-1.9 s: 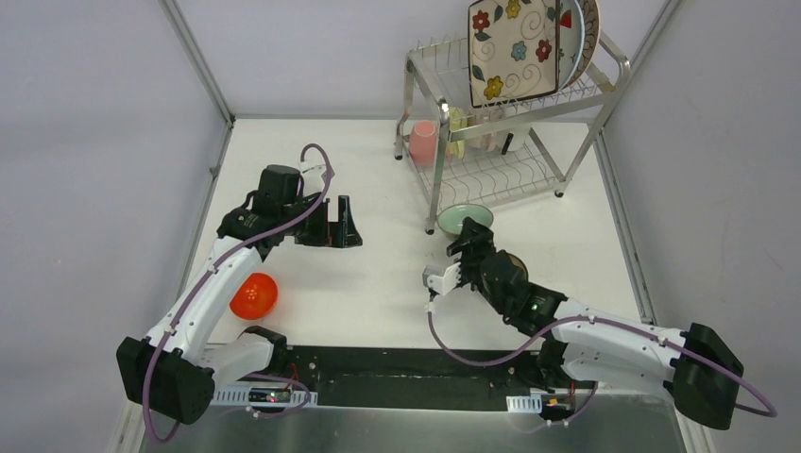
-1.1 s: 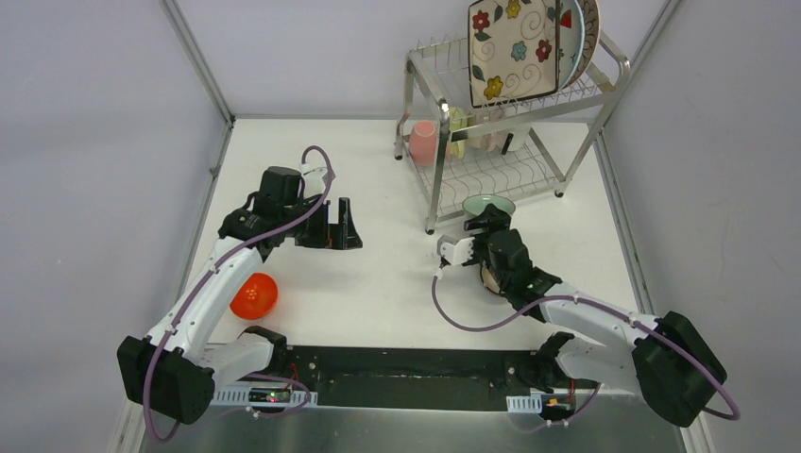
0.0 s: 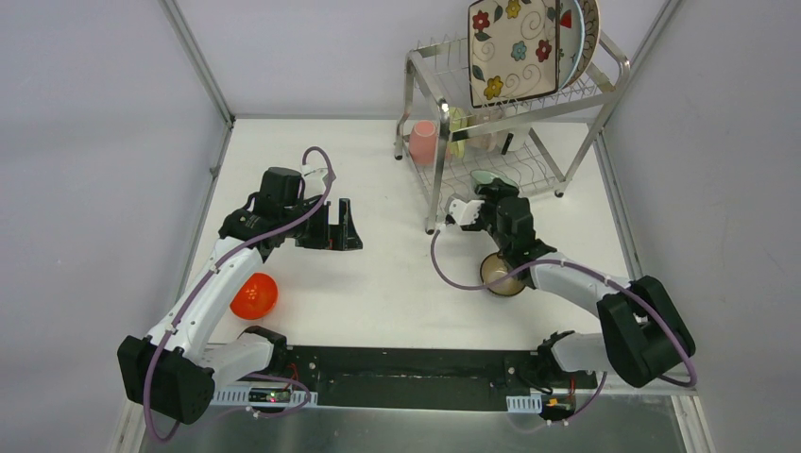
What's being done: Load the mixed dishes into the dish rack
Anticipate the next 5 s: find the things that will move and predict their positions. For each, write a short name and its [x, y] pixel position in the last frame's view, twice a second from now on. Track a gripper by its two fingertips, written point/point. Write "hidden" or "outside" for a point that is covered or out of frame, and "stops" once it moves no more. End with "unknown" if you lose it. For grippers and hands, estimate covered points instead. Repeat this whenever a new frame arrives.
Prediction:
mint green bowl: [493, 184] [492, 179] [491, 176] [489, 172] [489, 167] [490, 165] [493, 161] [496, 161] [501, 163] [503, 163] [506, 167]
robot's right gripper: [486, 200]/[496, 180] [483, 196]/[496, 176] [480, 190]/[498, 174] [476, 182]/[498, 169] [474, 182]/[497, 173] [474, 171]/[498, 165] [479, 164]/[502, 165] [485, 159]/[504, 166] [494, 156]/[507, 168] [501, 152]/[509, 166] [505, 155]/[512, 171]

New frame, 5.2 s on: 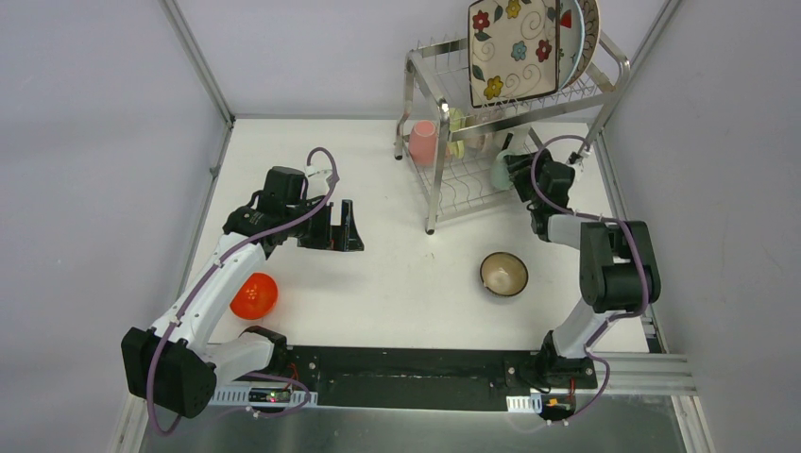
robot's right gripper: [508, 156]/[516, 174] [516, 160]/[528, 186] [519, 177]/[530, 195] [505, 171]/[509, 177] [496, 170]/[497, 175] [516, 168]/[517, 174] [524, 163]/[527, 172] [527, 184]/[542, 197] [507, 253]/[525, 265] [513, 265]/[527, 274] [518, 260]/[533, 270]

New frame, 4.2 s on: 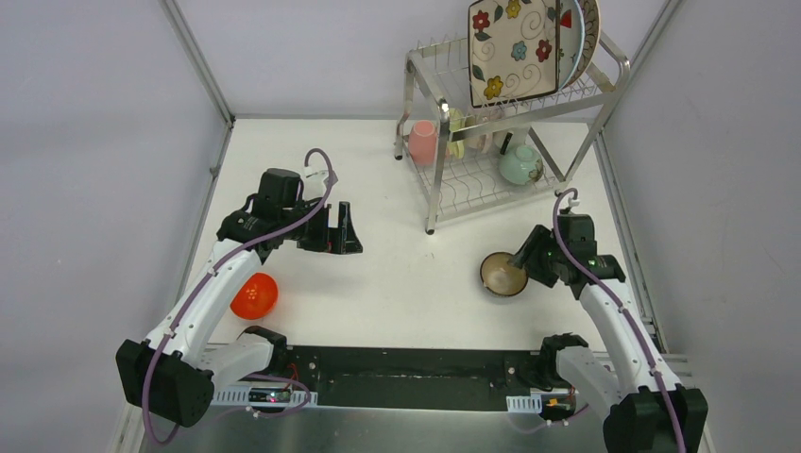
dark brown bowl with beige interior: [503, 273] [503, 273] [503, 273] [503, 272] [490, 267] [454, 263] [419, 264] [406, 262] [396, 260] [390, 260] [382, 259]
robot's left gripper: [335, 246]/[362, 247] [335, 247]/[362, 249] [337, 247]/[363, 249] [340, 249]/[366, 250] [341, 250]/[365, 251] [359, 253]/[377, 251] [372, 261]/[389, 259] [383, 266]/[391, 266] [385, 263]/[386, 263] [381, 265]/[382, 265] [368, 257]/[368, 257]
robot's right gripper: [510, 261]/[526, 271] [514, 265]/[528, 274] [519, 259]/[534, 269] [518, 266]/[528, 272] [515, 268]/[515, 268] [469, 268]/[469, 268] [435, 268]/[435, 269] [424, 266]/[424, 266] [415, 252]/[429, 253] [420, 249]/[449, 234] [419, 242]/[448, 222]

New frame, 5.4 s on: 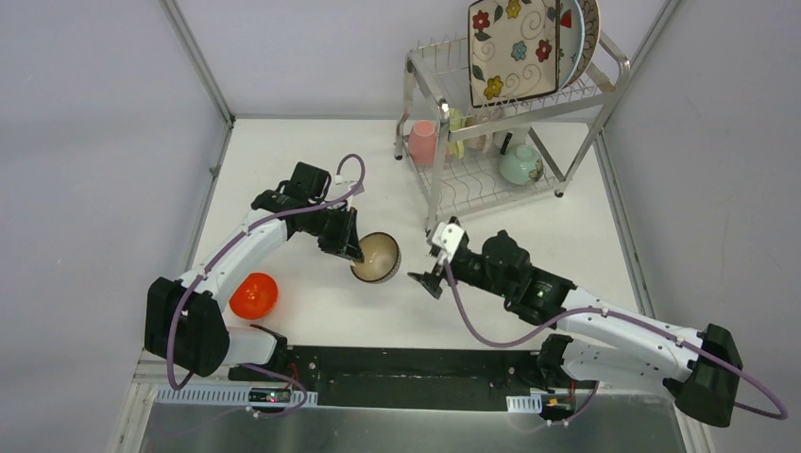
dark brown bowl with beige interior: [376, 257] [381, 260] [382, 263] [382, 267] [383, 269] [384, 269] [389, 271] [408, 273] [436, 275] [458, 265] [478, 254]
robot's left gripper: [364, 258]/[365, 258] [371, 262]/[372, 262] [375, 266]/[375, 266] [373, 271]/[373, 271] [373, 274]/[373, 274] [371, 266]/[377, 265] [365, 258]/[381, 255] [338, 239]/[369, 241] [328, 236]/[361, 241] stops
robot's right gripper: [408, 272]/[425, 237] [405, 285]/[405, 246] [400, 287]/[392, 255] [398, 283]/[390, 260] [394, 286]/[386, 268] [395, 283]/[388, 266] [399, 286]/[391, 269] [417, 289]/[412, 270] [442, 292]/[439, 271] [461, 283]/[465, 261] [472, 268]/[485, 248]

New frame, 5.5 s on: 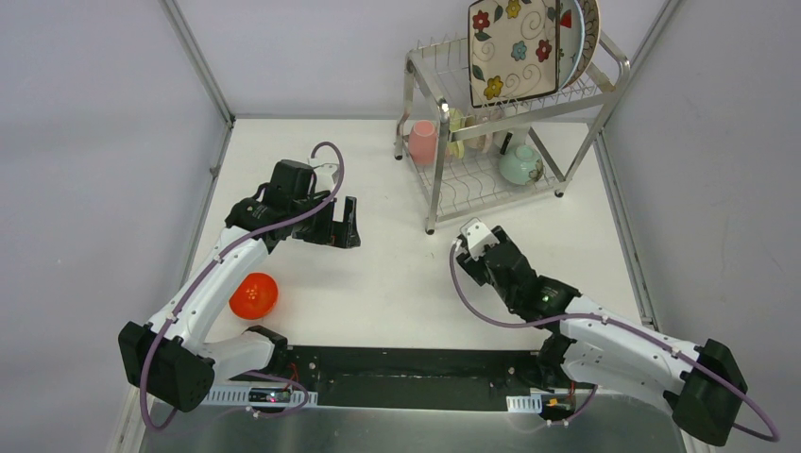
dark brown bowl with beige interior: [483, 250] [486, 245] [490, 233] [488, 200] [489, 187] [489, 174] stops
robot's right gripper: [474, 256]/[494, 241] [473, 256]/[494, 246] [478, 245]/[500, 237] [476, 206]/[500, 202] [477, 191]/[499, 194] [479, 170]/[495, 179] [477, 167]/[489, 179] [483, 163]/[492, 177] [484, 159]/[495, 178] [486, 163]/[497, 183] [494, 172]/[508, 190]

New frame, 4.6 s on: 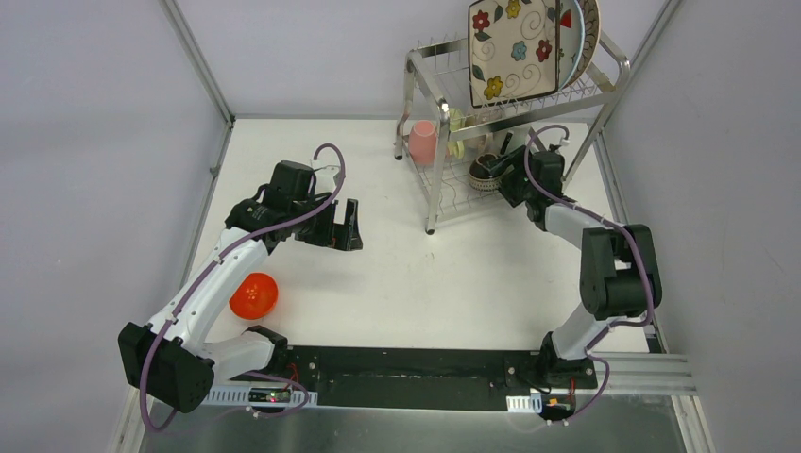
orange bowl: [253, 295] [253, 295] [253, 295] [253, 295] [253, 295] [262, 298] [270, 301] [272, 303] [274, 304] [315, 278] [355, 258]
robot's left gripper: [331, 239]/[362, 245] [331, 239]/[362, 245] [315, 233]/[350, 237] [280, 256]/[313, 243] [260, 286]/[285, 267] [271, 291]/[282, 283] [285, 285]/[285, 285] [279, 296]/[293, 286] [294, 291]/[294, 291] [331, 261]/[331, 261] [365, 248]/[365, 248]
robot's right gripper: [487, 164]/[498, 184] [496, 173]/[510, 190] [502, 180]/[519, 195] [507, 200]/[534, 216] [510, 214]/[536, 231] [507, 223]/[534, 239] [506, 224]/[533, 240] [507, 223]/[534, 238] [498, 231]/[522, 245] [487, 233]/[505, 244] [477, 238]/[494, 242]

